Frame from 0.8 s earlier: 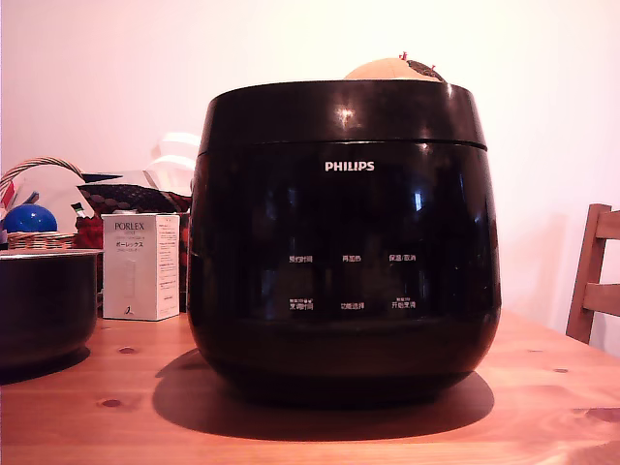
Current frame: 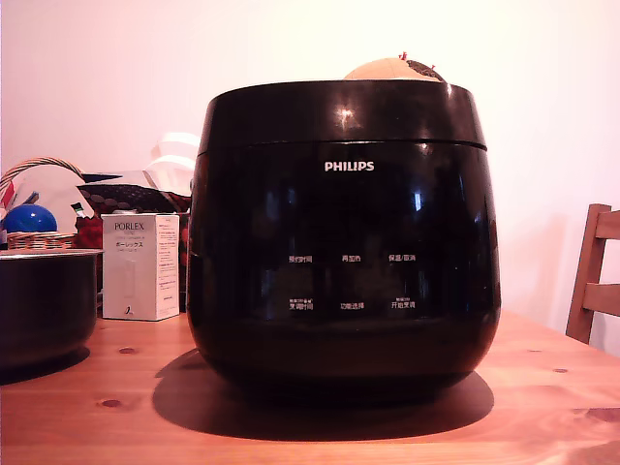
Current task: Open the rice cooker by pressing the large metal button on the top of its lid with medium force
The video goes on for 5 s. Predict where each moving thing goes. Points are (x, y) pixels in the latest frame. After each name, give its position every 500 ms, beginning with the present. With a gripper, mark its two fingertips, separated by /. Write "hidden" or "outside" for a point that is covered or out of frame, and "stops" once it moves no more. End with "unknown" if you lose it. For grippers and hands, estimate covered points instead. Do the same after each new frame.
black rice cooker lid: (341, 114) (341, 114) (341, 114) (341, 114) (341, 114) (341, 114) (341, 114) (340, 105) (338, 83) (333, 74) (328, 70)
black robot gripper: outside outside outside outside (326, 37)/(328, 30) (354, 77)/(354, 71) (355, 87)/(355, 82) (334, 70)/(335, 65) (295, 28)/(295, 22) outside outside

